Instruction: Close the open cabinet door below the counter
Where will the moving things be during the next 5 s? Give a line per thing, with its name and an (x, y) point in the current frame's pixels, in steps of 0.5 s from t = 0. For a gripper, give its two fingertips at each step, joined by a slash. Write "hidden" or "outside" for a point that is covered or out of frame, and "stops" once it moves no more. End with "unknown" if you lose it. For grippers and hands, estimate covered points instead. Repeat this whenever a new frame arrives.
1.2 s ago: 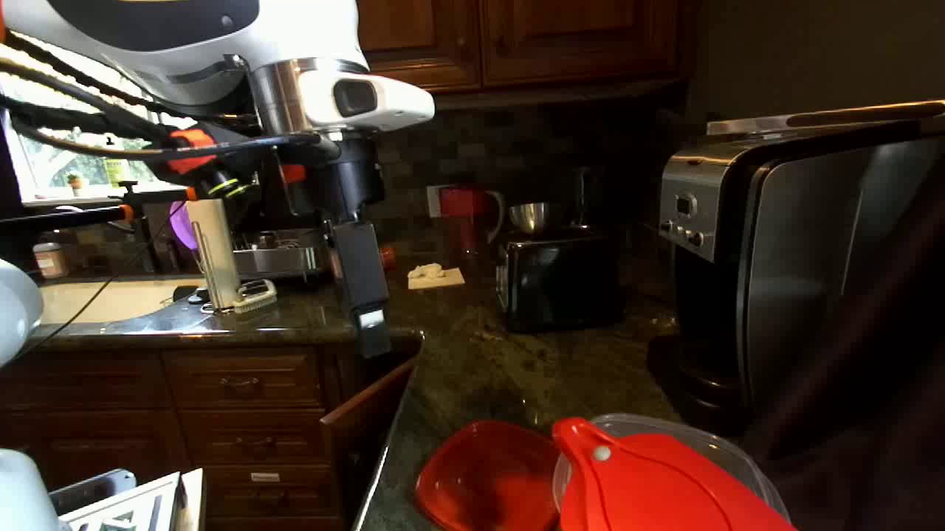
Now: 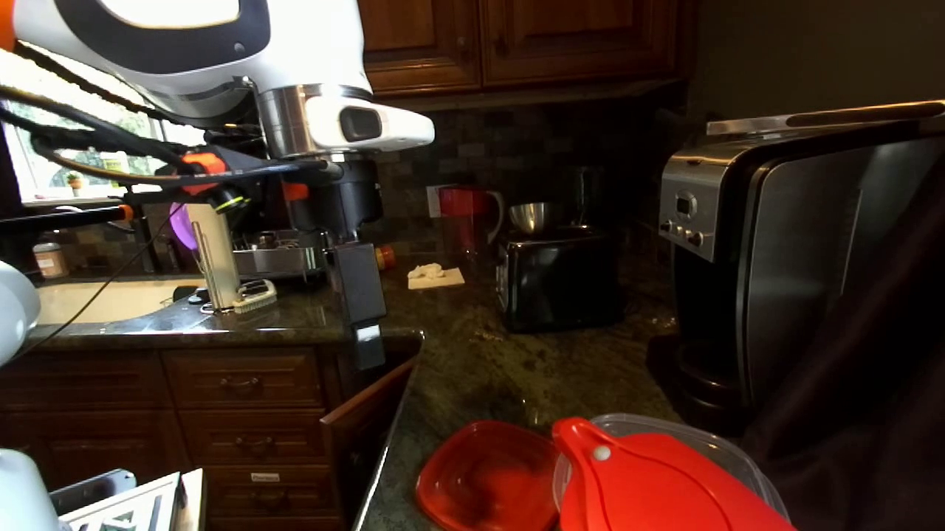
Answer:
gripper: (374, 364)/(357, 335) (365, 305)/(330, 289) (368, 294)/(329, 282) (361, 283)/(323, 272) (319, 348)/(282, 327) (321, 370)/(288, 345) (341, 400)/(314, 373) (341, 408)/(315, 381) (336, 402)/(312, 374) (330, 402)/(309, 373) (337, 391)/(314, 362)

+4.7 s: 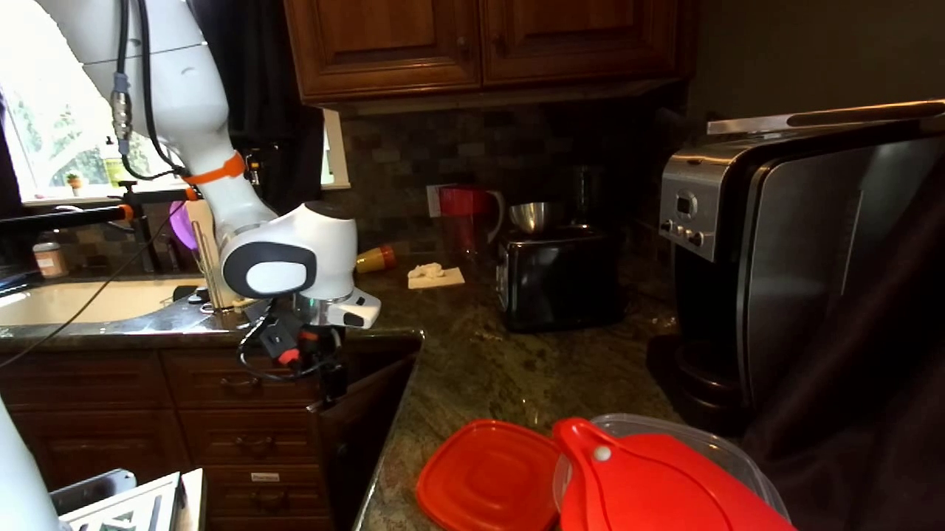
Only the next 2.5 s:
gripper: (329, 404)/(308, 375) (343, 387)/(319, 358) (340, 404)/(318, 373) (334, 395)/(307, 364) (338, 366)/(309, 335) (336, 383)/(312, 349)

